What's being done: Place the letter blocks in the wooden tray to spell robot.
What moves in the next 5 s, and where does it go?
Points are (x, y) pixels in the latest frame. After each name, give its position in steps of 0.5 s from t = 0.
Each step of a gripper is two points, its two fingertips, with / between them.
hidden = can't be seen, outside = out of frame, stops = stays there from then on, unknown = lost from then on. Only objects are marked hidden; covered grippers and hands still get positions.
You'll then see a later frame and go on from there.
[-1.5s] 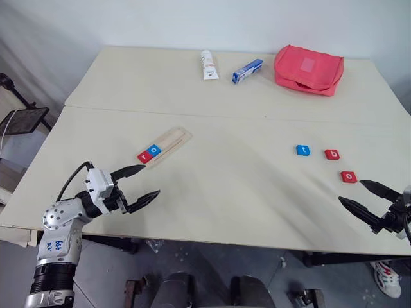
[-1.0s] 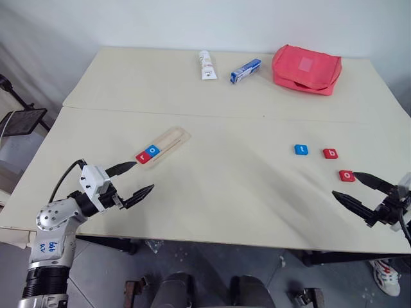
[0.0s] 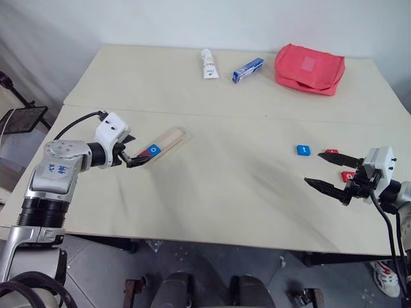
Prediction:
wooden tray: (164, 146) (166, 146) (167, 146) (168, 146) (215, 167) (251, 187) (258, 187) stops
red letter r block: (145, 156) (146, 155) (148, 155) (149, 155) (191, 169) (225, 183) (233, 182) stops
blue letter o block: (153, 150) (155, 150) (156, 150) (158, 150) (203, 167) (238, 183) (245, 183) stops
left gripper: (136, 138)/(153, 156) (140, 141)/(156, 158) (145, 144)/(159, 160) (148, 146)/(162, 162) (194, 161)/(201, 180) (229, 174)/(232, 197) (237, 170)/(240, 194) (229, 152)/(232, 182) (206, 137)/(210, 169) (194, 164)/(194, 196) (196, 168)/(196, 200)
right gripper: (304, 178)/(317, 155) (304, 179)/(317, 155) (303, 180)/(316, 156) (303, 181)/(315, 156) (306, 189)/(317, 164) (314, 196)/(326, 171) (317, 196)/(332, 172) (319, 191)/(338, 170) (333, 187)/(363, 179) (347, 190)/(380, 185) (349, 188)/(382, 183)

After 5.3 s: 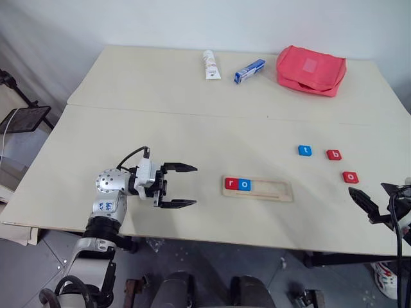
red letter b block: (334, 155) (328, 152) (329, 152) (329, 153) (325, 160) (321, 178) (314, 187) (310, 189) (311, 189) (312, 189) (307, 182)
left gripper: (198, 169)/(197, 201) (198, 175)/(197, 208) (195, 178)/(196, 212) (194, 176)/(196, 210) (195, 174)/(196, 208) (198, 170)/(198, 203) (197, 173)/(197, 207) (196, 174)/(196, 208) (192, 176)/(193, 210) (187, 179)/(189, 213) (188, 175)/(189, 210)
right gripper: (349, 187)/(381, 183) (328, 158)/(356, 157) (315, 153)/(340, 152) (318, 153)/(337, 152) (316, 158)/(331, 157) (314, 177)/(328, 176) (303, 183)/(325, 183) (299, 190)/(323, 178) (303, 195)/(316, 178) (307, 198)/(309, 181) (303, 189)/(306, 176)

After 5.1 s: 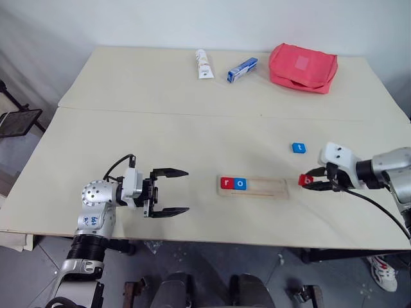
red letter b block: (306, 180) (270, 184) (257, 183) (256, 184) stops
blue letter t block: (299, 148) (301, 149) (301, 149) (301, 149) (301, 149) (301, 149) (301, 149) (304, 150) stops
left gripper: (189, 174)/(189, 209) (190, 174)/(191, 207) (190, 174)/(191, 207) (191, 173)/(192, 207) (192, 171)/(193, 205) (192, 172)/(193, 206) (191, 173)/(193, 207) (194, 172)/(195, 205) stops
right gripper: (302, 187)/(305, 174) (266, 190)/(269, 177) (254, 189)/(256, 176) (252, 195)/(253, 172) (252, 194)/(254, 169) (260, 175)/(261, 172) (258, 178)/(259, 175) (272, 171)/(273, 168) (310, 181)/(328, 173) (345, 192)/(376, 186) (352, 196)/(384, 194)

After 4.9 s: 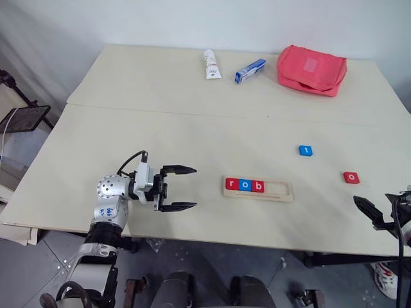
red letter o block: (351, 178) (351, 178) (349, 176) (350, 177) (351, 177) (351, 178) (337, 185) (324, 192) (317, 196) stops
right gripper: (353, 196)/(385, 194) (348, 198)/(378, 195) (349, 190)/(378, 186) (346, 185)/(372, 182) (342, 180)/(365, 179) (342, 176)/(358, 175) (329, 182)/(345, 182) (316, 189)/(331, 189) (308, 196)/(328, 189) (308, 203)/(323, 184) (312, 209)/(313, 184)

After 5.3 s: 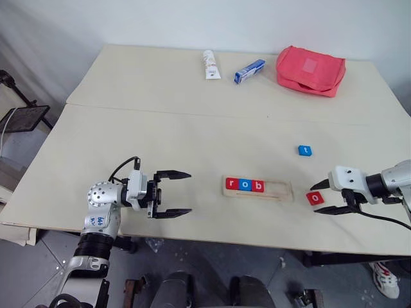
red letter o block: (315, 198) (308, 192) (277, 185) (272, 186) stops
right gripper: (313, 211)/(310, 189) (306, 200)/(308, 185) (275, 192)/(277, 178) (271, 193)/(272, 179) (269, 195)/(270, 175) (268, 195)/(270, 177) (270, 199)/(271, 196) (271, 195)/(273, 191) (294, 192)/(303, 178) (305, 165)/(327, 155) (295, 145)/(317, 142)

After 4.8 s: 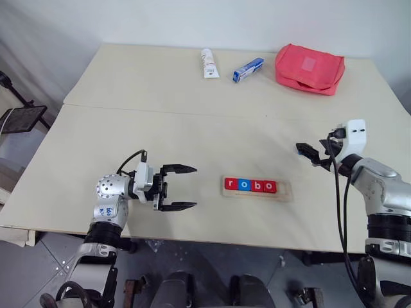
blue letter t block: (304, 150) (302, 149) (301, 151) (308, 174) (308, 190) (308, 193) (308, 193) (308, 194) (309, 193) (296, 186) (286, 187)
left gripper: (197, 169)/(197, 203) (194, 175)/(195, 209) (194, 174)/(194, 208) (193, 172)/(194, 205) (196, 171)/(196, 204) (197, 173)/(197, 206) (198, 177)/(197, 211) (195, 179)/(196, 213) (196, 176)/(197, 210) stops
right gripper: (296, 144)/(319, 140) (293, 146)/(314, 144) (294, 149)/(309, 149) (300, 172)/(315, 172) (292, 186)/(319, 188) (293, 204)/(313, 185) (307, 208)/(311, 181) (304, 207)/(304, 182) (307, 201)/(308, 186) (294, 193)/(296, 179) (283, 194)/(286, 180)

